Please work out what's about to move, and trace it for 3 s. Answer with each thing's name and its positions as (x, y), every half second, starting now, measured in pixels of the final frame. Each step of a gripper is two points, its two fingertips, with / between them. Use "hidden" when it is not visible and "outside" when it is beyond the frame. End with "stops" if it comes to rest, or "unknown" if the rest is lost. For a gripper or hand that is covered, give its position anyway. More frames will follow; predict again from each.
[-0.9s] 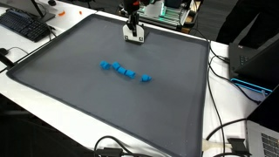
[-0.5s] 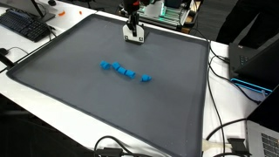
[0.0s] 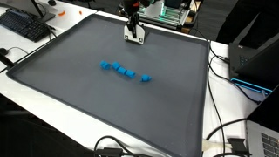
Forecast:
gripper: (136, 36)/(135, 38) (134, 31)/(131, 37) (131, 27)/(130, 34) (128, 19)/(132, 27) (127, 10)/(139, 18) (128, 15)/(147, 22) (129, 24)/(149, 30)

